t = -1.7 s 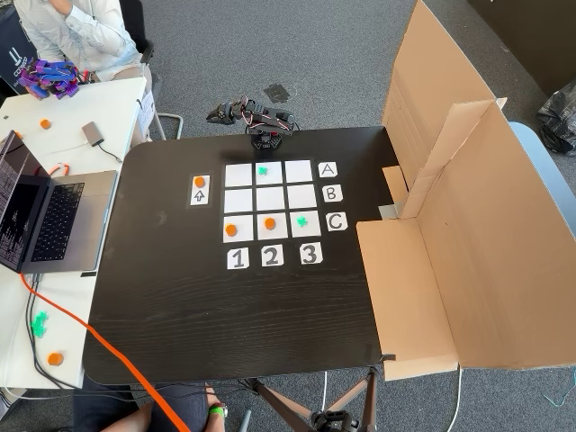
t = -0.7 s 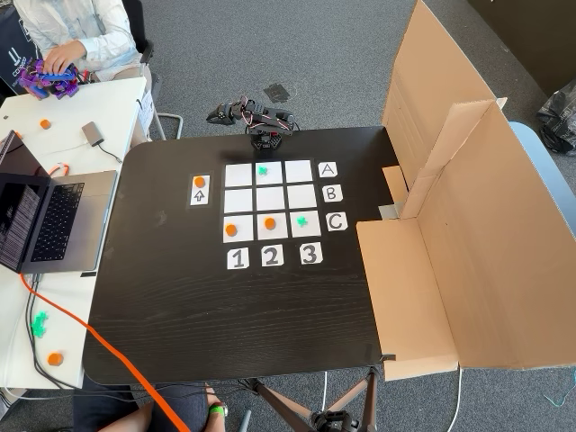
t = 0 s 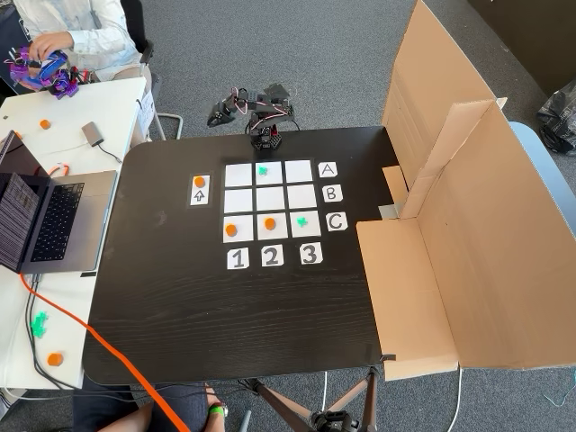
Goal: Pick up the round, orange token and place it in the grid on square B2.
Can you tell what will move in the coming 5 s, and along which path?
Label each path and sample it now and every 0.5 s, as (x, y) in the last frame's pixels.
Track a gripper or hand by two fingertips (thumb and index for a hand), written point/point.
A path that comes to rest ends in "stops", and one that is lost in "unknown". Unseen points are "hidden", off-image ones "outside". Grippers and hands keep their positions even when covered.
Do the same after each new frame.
black robot gripper: (208, 124)/(210, 126) (196, 132)/(207, 133) (185, 140)/(204, 139) (174, 149)/(201, 146) (176, 168)/(199, 159) (177, 179)/(199, 167) (178, 186)/(199, 173) (178, 193)/(200, 179) (184, 193)/(200, 179) (188, 189)/(200, 179) (191, 186)/(200, 178)
human hand on the left: (32, 83)/(23, 83) (26, 83)/(16, 84) (20, 83)/(9, 85) (13, 83)/(3, 86) (13, 94)/(4, 102) (13, 101)/(6, 110) (14, 103)/(7, 115) (15, 106)/(9, 119) (15, 106)/(9, 119) (14, 105)/(8, 116) (13, 104)/(6, 114)
human hand on the right: (38, 54)/(30, 58) (29, 54)/(20, 59) (20, 54)/(11, 60) (11, 54)/(1, 61) (7, 60)/(0, 68) (5, 64)/(0, 72) stops

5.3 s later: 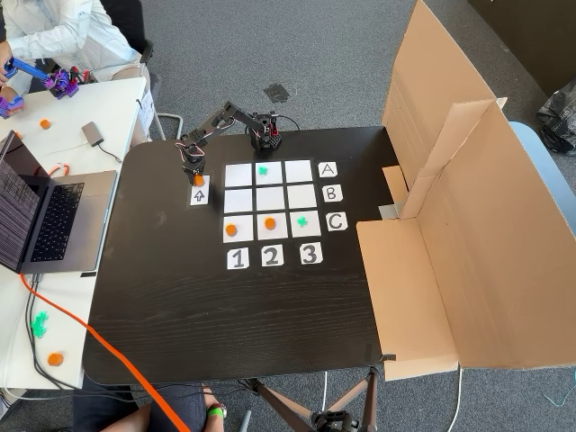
round orange token: (198, 180) (187, 163) (176, 147) (193, 158) (246, 169) (259, 178) (264, 188) (265, 193) stops
black robot gripper: (193, 185)/(201, 178) (181, 167)/(190, 161) (169, 149)/(179, 144) (188, 160)/(197, 155) (243, 175)/(247, 166) (258, 185)/(260, 175) (263, 195)/(264, 185) (264, 200)/(264, 189) (264, 207)/(264, 188) (250, 189)/(250, 172) (214, 143)/(216, 139)
human hand on the left: (13, 104)/(5, 112) (10, 95)/(3, 102) (7, 87)/(1, 91) (11, 88)/(2, 92) (25, 89)/(23, 98) (34, 97)/(36, 106) (36, 103)/(39, 112) (38, 106)/(41, 116) (38, 104)/(42, 115) (34, 97)/(36, 108) (30, 87)/(24, 92)
human hand on the right: (7, 65)/(1, 73) (9, 58)/(1, 66) (11, 52)/(1, 59) (16, 50)/(5, 54) (20, 50)/(11, 54) (23, 61)/(16, 70) (26, 69)/(20, 80) (27, 71)/(21, 82) (26, 68)/(20, 80) (29, 62)/(22, 73) (38, 58)/(30, 65)

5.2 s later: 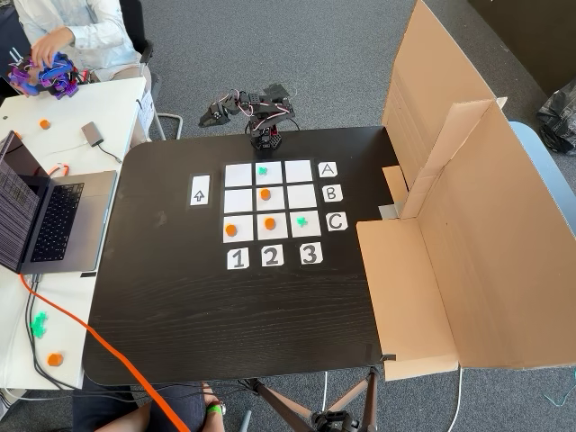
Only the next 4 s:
human hand on the right: (41, 56)/(33, 62) (47, 65)/(38, 71) (86, 36)/(86, 46) (113, 45)/(118, 57) (116, 49)/(121, 62) stops

